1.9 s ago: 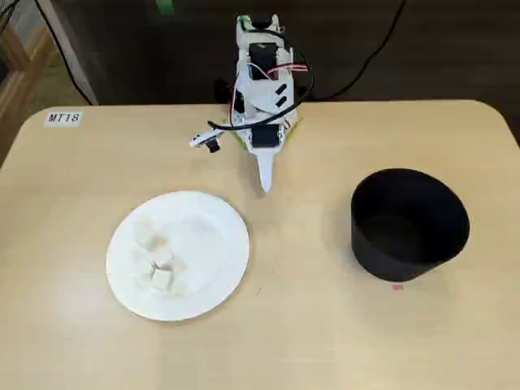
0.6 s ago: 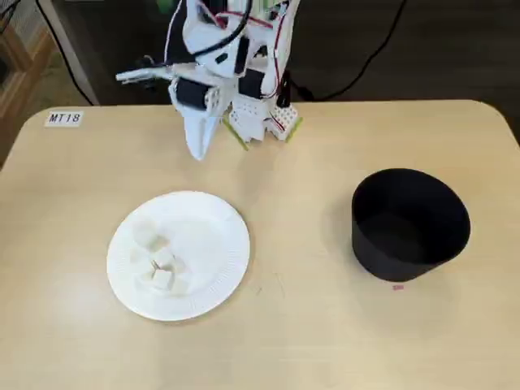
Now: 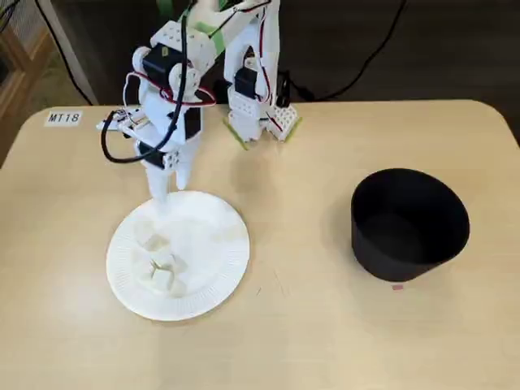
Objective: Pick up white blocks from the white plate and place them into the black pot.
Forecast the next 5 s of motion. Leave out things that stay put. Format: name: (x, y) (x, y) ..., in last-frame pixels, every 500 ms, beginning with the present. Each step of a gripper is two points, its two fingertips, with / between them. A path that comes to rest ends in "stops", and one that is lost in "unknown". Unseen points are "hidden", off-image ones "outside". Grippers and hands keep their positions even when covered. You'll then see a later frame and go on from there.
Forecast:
white block: (146, 235) (146, 235) (146, 236) (145, 239) (226, 213) (345, 179) (390, 194) (410, 226) (401, 258) stops
white robot gripper: (161, 206)/(181, 189) (135, 232)/(171, 207) (128, 252)/(162, 227) (132, 259)/(155, 239) (224, 228)/(231, 213) (355, 188)/(345, 179) (405, 200)/(387, 194) (415, 207)/(400, 205) (340, 212)/(341, 209) (228, 226)/(240, 216) (177, 262)/(193, 238)

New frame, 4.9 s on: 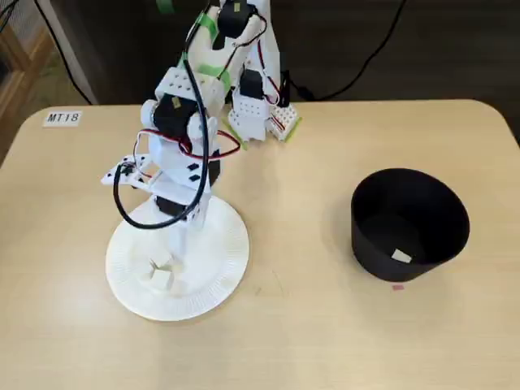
white block: (162, 280) (162, 280) (162, 280) (162, 280) (162, 280) (161, 280) (162, 274) (168, 257) (358, 190) (416, 193) (412, 240)
white robot gripper: (181, 257)/(195, 233) (162, 285)/(185, 256) (160, 293)/(179, 265) (156, 299)/(174, 272) (151, 302)/(171, 276) (148, 295)/(170, 273) (153, 289)/(169, 270) (157, 269)/(174, 251) (363, 195)/(354, 194) (431, 199)/(413, 200) (425, 213)/(397, 210)

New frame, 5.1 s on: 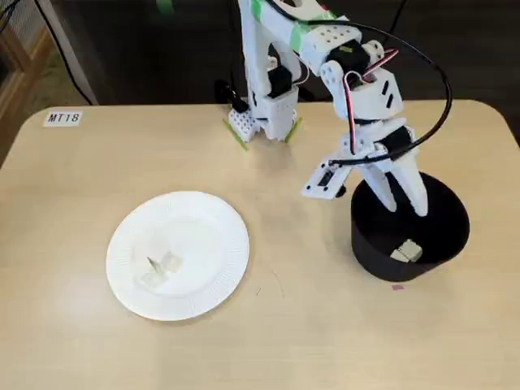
white robot gripper: (422, 215)/(392, 211) (279, 200)/(279, 195) (207, 196)/(212, 194) (185, 208)/(191, 207) (170, 220)/(177, 217) (159, 236)/(170, 231) (159, 243)/(172, 240) (157, 250)/(173, 250) (155, 257)/(173, 260) (153, 264)/(171, 270) (148, 257)/(165, 268)

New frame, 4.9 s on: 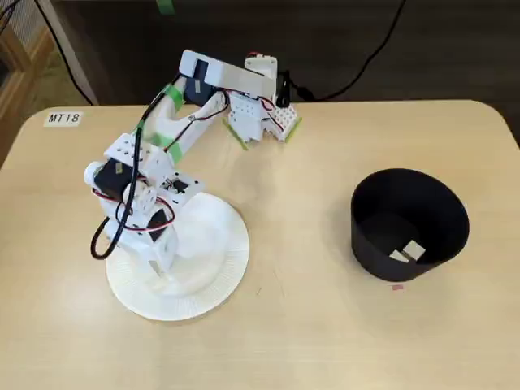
white block: (158, 257) (155, 244) (152, 238) (188, 241) (329, 224) (424, 206) (396, 234) (398, 230) stops
white robot gripper: (149, 259)/(167, 271) (146, 247)/(161, 256) (138, 247)/(164, 248) (184, 255)/(207, 245) (342, 234)/(334, 223) (443, 207)/(415, 201) (418, 221)/(396, 208) (294, 224)/(289, 214) (180, 235)/(196, 224) (119, 269)/(172, 244) (121, 283)/(169, 261)

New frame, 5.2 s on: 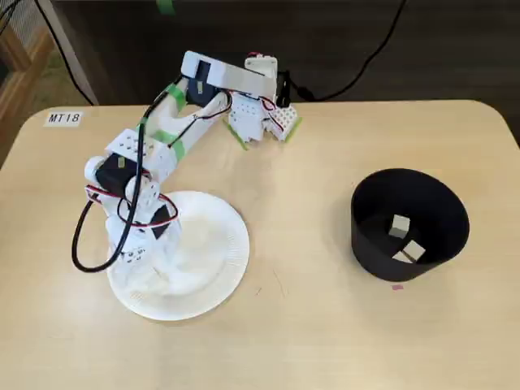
white block: (148, 275) (148, 276) (148, 276) (146, 275) (265, 230) (452, 171) (434, 186) (412, 208) (389, 231) (379, 240) (379, 240)
white robot gripper: (122, 288)/(168, 267) (127, 288)/(166, 270) (132, 287)/(164, 272) (132, 286)/(160, 274) (266, 240)/(272, 229) (477, 175)/(445, 165) (448, 172)/(424, 162) (411, 147)/(395, 139) (374, 121)/(367, 116) (317, 107)/(315, 103) (283, 173)/(283, 169)

